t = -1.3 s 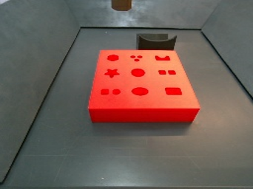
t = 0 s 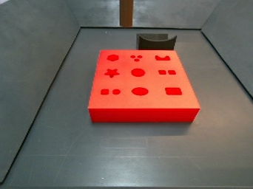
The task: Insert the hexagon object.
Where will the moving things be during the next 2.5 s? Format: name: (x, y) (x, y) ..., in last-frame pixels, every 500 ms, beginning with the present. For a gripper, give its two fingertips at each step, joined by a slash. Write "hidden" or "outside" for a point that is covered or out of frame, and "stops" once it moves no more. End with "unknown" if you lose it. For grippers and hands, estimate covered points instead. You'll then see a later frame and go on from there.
brown hexagonal peg: (126, 7) (119, 20) (114, 31) (114, 36) (114, 41) (114, 44)
robot gripper: outside outside (106, 29)/(121, 25) (107, 34)/(122, 30) (108, 39)/(122, 36) (108, 43)/(123, 39)

